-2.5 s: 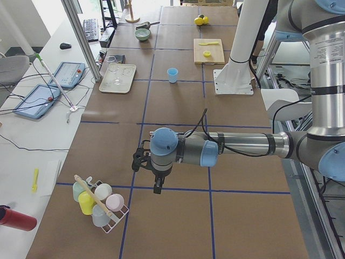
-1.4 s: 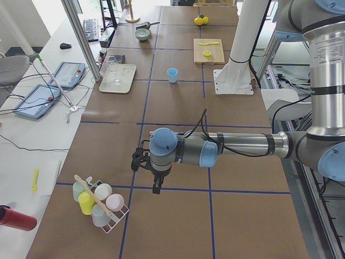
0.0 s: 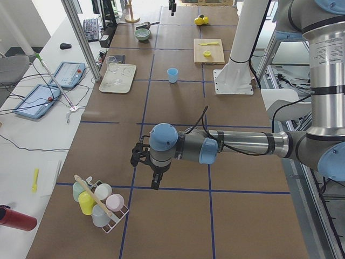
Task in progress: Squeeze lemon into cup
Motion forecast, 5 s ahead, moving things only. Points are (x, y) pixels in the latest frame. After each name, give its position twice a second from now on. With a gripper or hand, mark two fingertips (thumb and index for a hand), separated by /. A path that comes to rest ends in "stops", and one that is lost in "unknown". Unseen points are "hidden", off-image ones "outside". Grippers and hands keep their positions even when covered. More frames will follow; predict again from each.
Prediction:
hand on the left: outside outside (36, 19)/(35, 23) (54, 32)/(55, 35) (69, 42)/(71, 46) (70, 42)/(73, 45) stops
robot's right gripper: (174, 21)/(172, 16) (186, 38)/(185, 32) (198, 49)/(197, 43) (203, 56)/(202, 50) (204, 58)/(203, 52) (204, 57)/(203, 51) (206, 56)/(205, 50) (207, 57)/(206, 51) stops

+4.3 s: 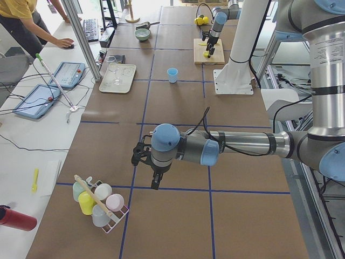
yellow lemon slice: (206, 53) (205, 52) (204, 51) (203, 49) (193, 52) (182, 55) (175, 58) (174, 62) (172, 67) hidden hidden
hand on the left: (72, 40)/(74, 44) (71, 41)/(74, 44) (71, 42)/(74, 45) (71, 42)/(74, 45) (71, 37)/(74, 41) (72, 32)/(74, 35) (72, 29)/(74, 33) (72, 34)/(74, 38) (72, 39)/(74, 42) (72, 38)/(74, 41) (73, 34)/(75, 38)
robot's right gripper: (208, 58)/(206, 51) (207, 57)/(206, 52) (206, 56)/(205, 52) (204, 52)/(203, 49) (200, 51)/(200, 49) (184, 56)/(184, 53) (170, 66)/(171, 63) (171, 69)/(171, 66) (173, 70)/(173, 68) (173, 72)/(174, 64) (173, 68)/(173, 60)

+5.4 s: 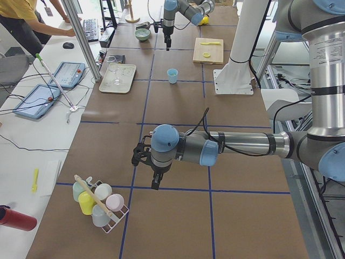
hand on the left: (73, 31)/(75, 35) (72, 34)/(73, 38) (71, 38)/(72, 41) (70, 34)/(71, 38) (69, 28)/(70, 32) (69, 23)/(70, 26) outside outside outside outside outside
robot's left gripper: (156, 185)/(162, 166) (151, 180)/(158, 161) (150, 178)/(158, 160) (143, 160)/(151, 143) (142, 125)/(148, 111) (135, 104)/(143, 91) (138, 114)/(145, 101) (148, 127)/(150, 114) (152, 137)/(154, 126) (153, 141)/(155, 130) (155, 137)/(156, 130)
robot's right gripper: (167, 50)/(165, 43) (161, 31)/(158, 25) (170, 15)/(167, 9) (176, 4)/outside (177, 4)/outside stops

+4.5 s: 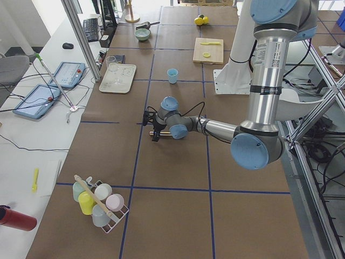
steel muddler with black tip: (167, 134) (167, 129) (167, 125) (163, 108) (156, 79) (155, 62) (157, 50) (161, 54) (165, 57) (166, 59) (167, 56)
robot's left gripper: (153, 141)/(155, 130) (155, 137)/(156, 130) (156, 129)/(156, 126) (150, 110)/(151, 106) (142, 71)/(145, 67) (149, 47)/(152, 44) (150, 40)/(154, 38) (156, 46)/(159, 44) (160, 48)/(164, 47) (160, 54)/(163, 53) (161, 58)/(164, 57)

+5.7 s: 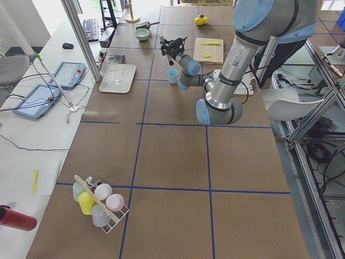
steel muddler with black tip: (167, 51) (163, 58) (159, 74) (157, 90) (161, 106) (165, 121) (167, 128) (167, 131) (168, 135) stops
robot's left gripper: (160, 42)/(163, 39) (155, 51)/(158, 49) (149, 69)/(151, 67) (145, 86)/(147, 86) (142, 108)/(144, 106) (152, 125)/(154, 122) (155, 129)/(156, 125) (156, 136)/(157, 132) (156, 138)/(157, 135) (155, 139)/(158, 129) (143, 141)/(152, 131)

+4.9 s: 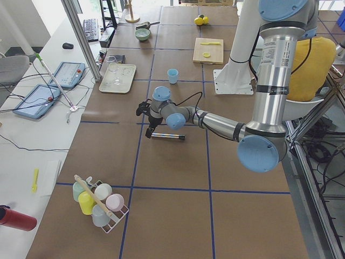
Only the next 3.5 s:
robot's left gripper: (147, 138)/(155, 128) (129, 164)/(141, 152) (141, 187)/(150, 169) (151, 188)/(157, 169) (147, 185)/(153, 166) stops

